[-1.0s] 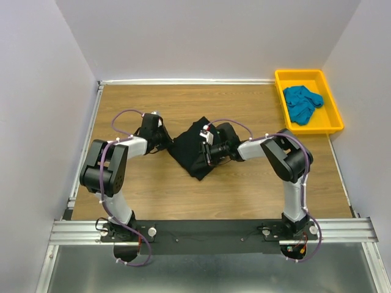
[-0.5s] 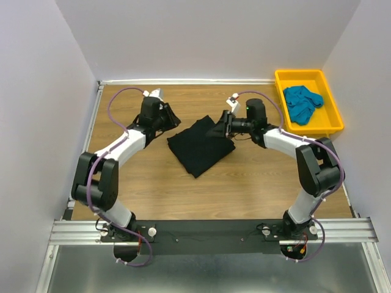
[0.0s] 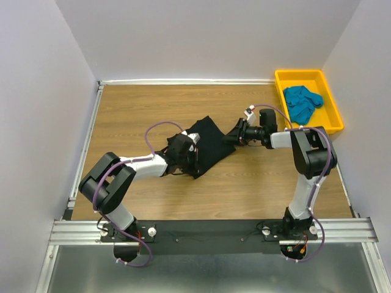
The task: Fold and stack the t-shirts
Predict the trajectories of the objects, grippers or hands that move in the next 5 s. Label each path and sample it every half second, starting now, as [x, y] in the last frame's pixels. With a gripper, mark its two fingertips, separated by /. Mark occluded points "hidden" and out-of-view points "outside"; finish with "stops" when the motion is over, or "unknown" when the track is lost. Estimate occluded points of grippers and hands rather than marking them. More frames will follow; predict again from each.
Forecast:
black t-shirt: [200, 146] [205, 145] [205, 145] [205, 144] [206, 142] [206, 142] [206, 142] [206, 142] [202, 139] [175, 125] [140, 109]
robot's left gripper: [202, 171]/[202, 171] [198, 172]/[198, 172] [196, 172]/[196, 172] [197, 172]/[197, 172] [193, 168]/[193, 168] [180, 161]/[181, 161] [163, 158]/[179, 153] [174, 157]/[188, 153] [189, 154]/[189, 154] [152, 132]/[152, 132] [109, 109]/[115, 109]
robot's right gripper: [222, 139]/[224, 141] [227, 143]/[229, 145] [205, 112]/[207, 114] [211, 116]/[213, 118] [211, 132]/[213, 133] [215, 155]/[217, 156] [228, 132]/[238, 134] [236, 140]/[249, 142] [241, 145]/[254, 147] [239, 150]/[253, 151] [236, 141]/[249, 142]

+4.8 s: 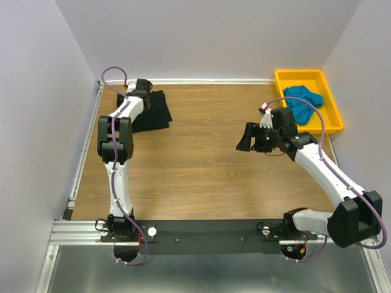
black t-shirt: [144, 112] [136, 106] [134, 104] [134, 104] [129, 99] [124, 95] [122, 94] stops
robot's left gripper: [124, 120]/[124, 120] [105, 108]/[114, 105] [131, 123]/[135, 113] [139, 124]/[140, 119] [127, 116]/[127, 116] [122, 110]/[122, 110] [116, 106]/[116, 106] [119, 112]/[119, 102] [115, 107]/[123, 95] [66, 132]/[83, 115] [50, 173]/[66, 155]
robot's right gripper: [237, 147]/[251, 148] [237, 141]/[251, 142] [242, 139]/[257, 139] [243, 140]/[258, 139] [244, 140]/[259, 140] [244, 136]/[259, 137] [243, 135]/[258, 136] [243, 134]/[259, 135] [259, 129]/[279, 130] [299, 139]/[323, 143] [300, 144]/[324, 145]

